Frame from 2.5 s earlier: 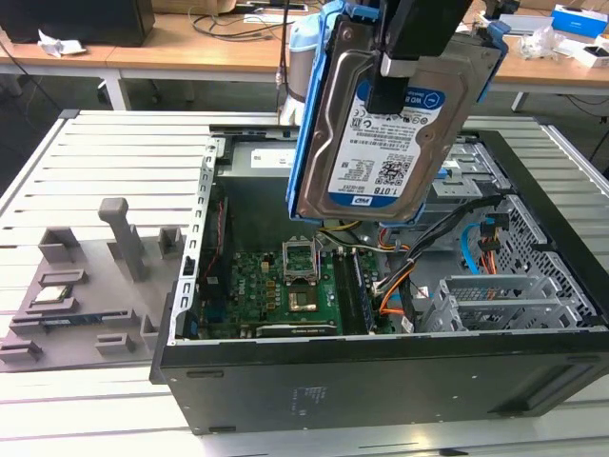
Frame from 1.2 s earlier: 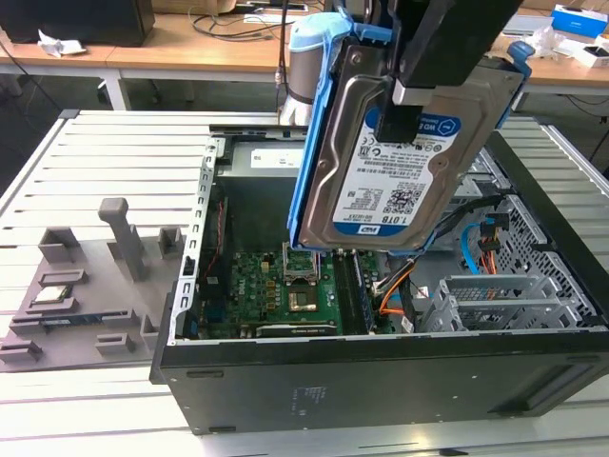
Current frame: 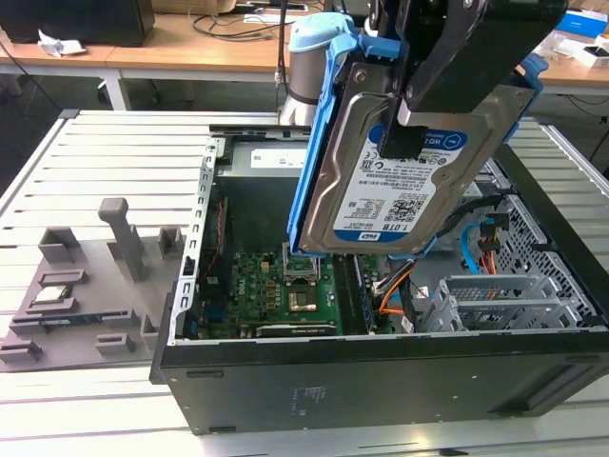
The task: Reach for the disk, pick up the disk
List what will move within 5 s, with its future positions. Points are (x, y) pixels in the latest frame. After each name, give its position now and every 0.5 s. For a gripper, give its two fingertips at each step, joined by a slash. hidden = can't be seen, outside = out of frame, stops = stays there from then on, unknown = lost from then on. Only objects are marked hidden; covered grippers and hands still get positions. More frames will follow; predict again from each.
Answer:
hard disk in blue caddy: (406, 149) (431, 151) (455, 152) (480, 154) (504, 155) (525, 157) (545, 159) (568, 163) (594, 171) (603, 176) (607, 181)
black robot gripper: (400, 153)/(395, 134) (432, 153)/(425, 134) (463, 153)/(456, 134) (495, 153)/(486, 134) (527, 153)/(517, 134) (552, 156)/(540, 137) (576, 159)/(564, 140) (596, 161)/(582, 142) outside outside outside

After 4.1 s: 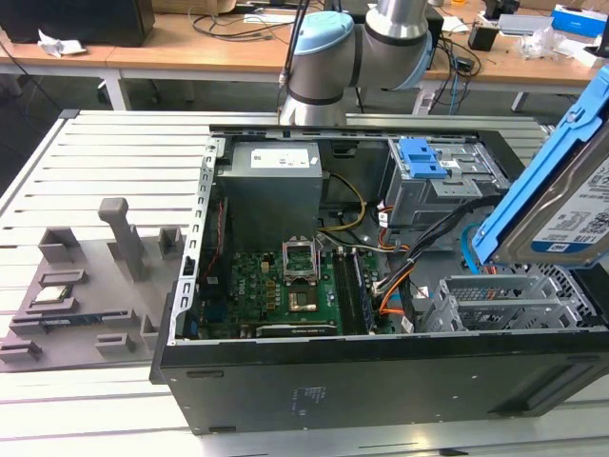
hard disk in blue caddy: (597, 172) (604, 177) (607, 182) (607, 191) (607, 200) (607, 207) (607, 213) (607, 218) stops

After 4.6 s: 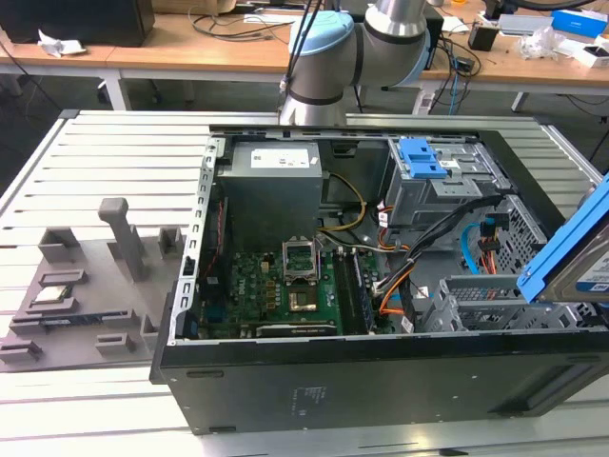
hard disk in blue caddy: (607, 221) (607, 220) (607, 220) (607, 219) (607, 215) (606, 207) (597, 207) (588, 208) (578, 209) (568, 210) (558, 209)

